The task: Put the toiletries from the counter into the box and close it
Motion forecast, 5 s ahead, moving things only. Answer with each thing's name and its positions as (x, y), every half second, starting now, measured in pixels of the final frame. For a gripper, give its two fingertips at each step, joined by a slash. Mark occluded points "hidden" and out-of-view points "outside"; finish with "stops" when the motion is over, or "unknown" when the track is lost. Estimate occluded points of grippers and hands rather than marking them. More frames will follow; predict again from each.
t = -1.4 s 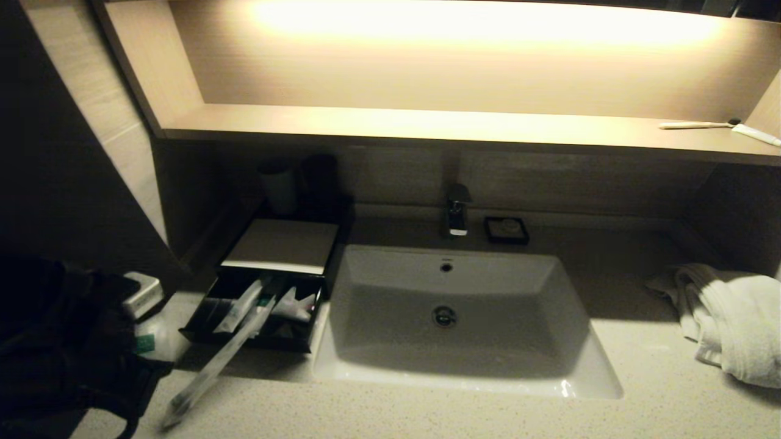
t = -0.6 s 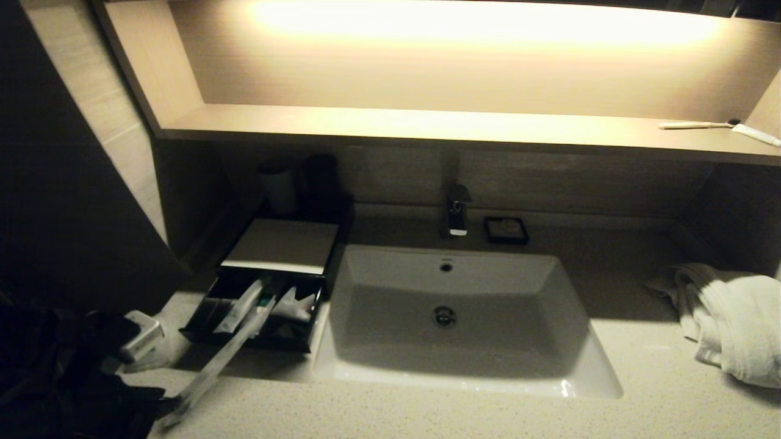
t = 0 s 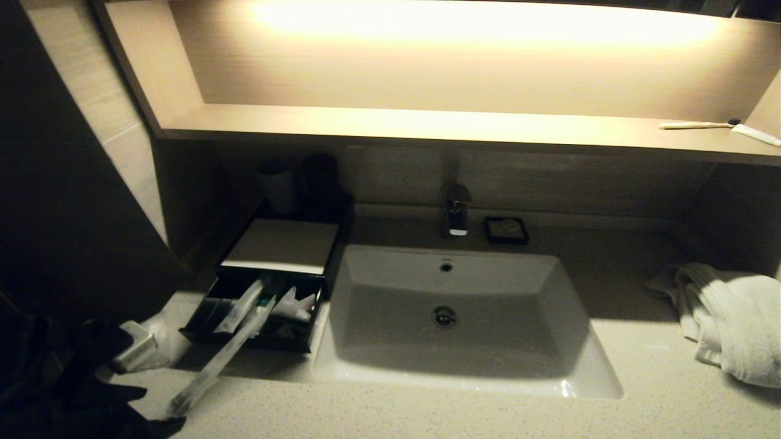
long wrapped toothbrush packet: (218, 362) (218, 362) (218, 362) (218, 362) (218, 362) (218, 362) (225, 357) (232, 351) (232, 344) (229, 342) (226, 341)
robot's left gripper: (142, 395)/(181, 425) (144, 401)/(188, 437) (150, 395)/(194, 434) (152, 397)/(196, 436) (153, 398)/(197, 437) (159, 402)/(191, 432) (173, 417)/(174, 418) (174, 414)/(175, 415) (169, 399)/(170, 400) (162, 389)/(163, 390) (153, 389)/(155, 389)

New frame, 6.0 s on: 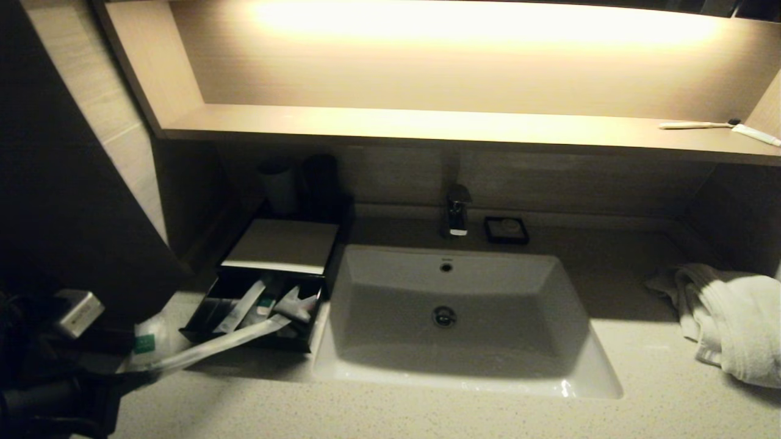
long wrapped toothbrush packet: (215, 348) (216, 346) (228, 344) (241, 330) (232, 330) (215, 329) (205, 326) (217, 319) (234, 319) (245, 319) (254, 313)
robot's left gripper: (141, 379)/(142, 379) (146, 377)/(147, 377) (170, 371)/(171, 371) (186, 356)/(187, 356) (176, 354)/(178, 354) (147, 350)/(149, 350) (136, 344)/(138, 343) (161, 335)/(163, 335) (193, 337)/(195, 337) (214, 342)/(216, 342) (233, 328)/(235, 328)

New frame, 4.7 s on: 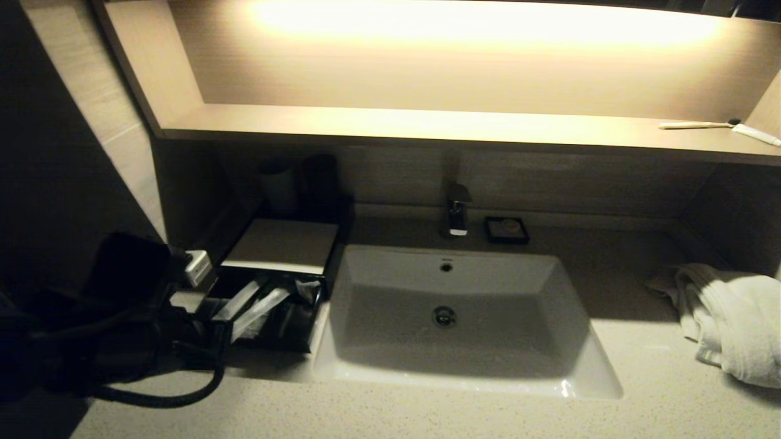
long wrapped toothbrush packet: (249, 318) (258, 309) (264, 307) (267, 307) stops
robot's left gripper: (221, 340)/(222, 340) (241, 325)/(242, 325) (254, 317)/(255, 317) (263, 309)/(264, 309) (259, 311)/(269, 311) (232, 305)/(274, 304) (172, 291)/(231, 282) (146, 288)/(148, 287) (125, 311)/(127, 311) (128, 317)/(130, 317) (115, 321)/(154, 309)

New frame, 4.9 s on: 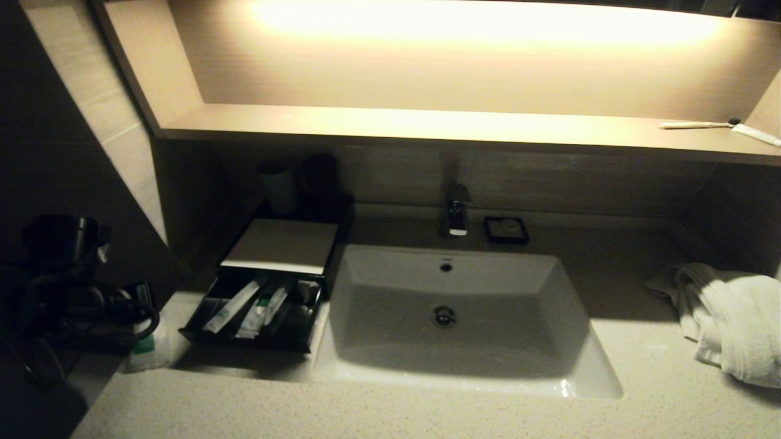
small white packet with green label: (150, 344) (150, 344) (150, 344) (150, 344) (148, 346) (146, 345) (143, 333) (150, 310) (195, 289) (245, 293) (265, 312)
robot's left gripper: (117, 321)/(152, 310) (104, 323)/(163, 304) (105, 338)/(169, 315) (108, 348)/(174, 324) (108, 350)/(175, 326) (129, 341)/(158, 330) (142, 331)/(144, 331) (143, 303)/(145, 302) (198, 269)/(200, 268) (251, 272)/(253, 272) (264, 297)/(265, 298)

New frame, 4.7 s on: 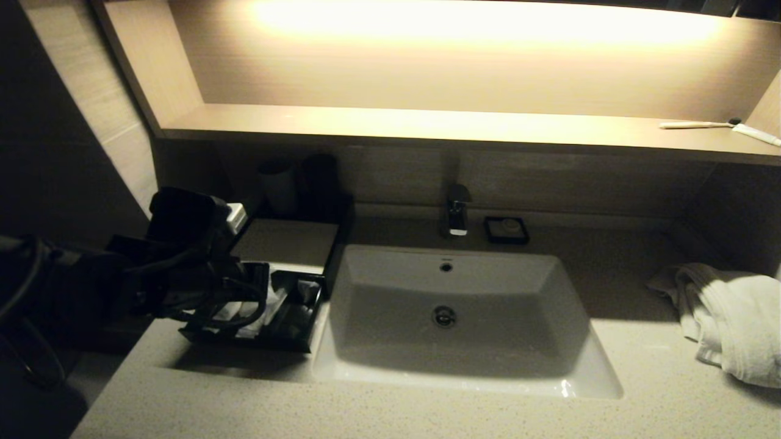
small white packet with green label: (257, 305) (271, 317) (281, 325) (287, 323) stops
robot's left gripper: (257, 281)/(259, 281) (271, 306)/(272, 307) (280, 317)/(282, 317) (290, 311)/(291, 311) (294, 306)/(295, 306) (295, 309)/(297, 310) (292, 310)/(299, 312) (269, 289)/(306, 296) (235, 275)/(279, 281) (222, 319)/(224, 320) (209, 356)/(211, 356)

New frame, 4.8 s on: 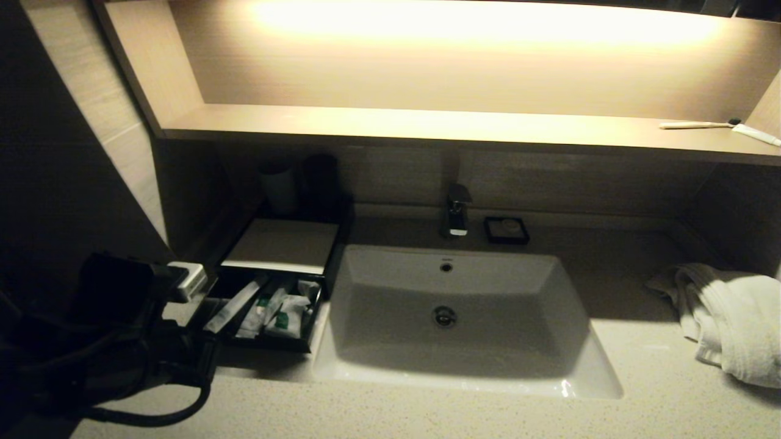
long wrapped toothbrush packet: (271, 309) (271, 309) (271, 309) (271, 306) (274, 297) (277, 287) (277, 284) (277, 283) hidden hidden hidden
small white packet with green label: (288, 317) (288, 317) (288, 317) (289, 313) (289, 304) (290, 295) (290, 293) (290, 293) (290, 293) (290, 293) hidden
black box drawer: (255, 311) (255, 311) (255, 311) (257, 308) (261, 299) (265, 292) stops
robot's left gripper: (209, 347)/(210, 347) (216, 361)/(218, 361) (225, 352)/(226, 352) (235, 343)/(236, 343) (240, 331)/(241, 332) (245, 319)/(246, 320) (246, 313)/(248, 313) (241, 294)/(243, 294) (274, 277)/(275, 277) (285, 283)/(287, 284) (288, 293)/(289, 293)

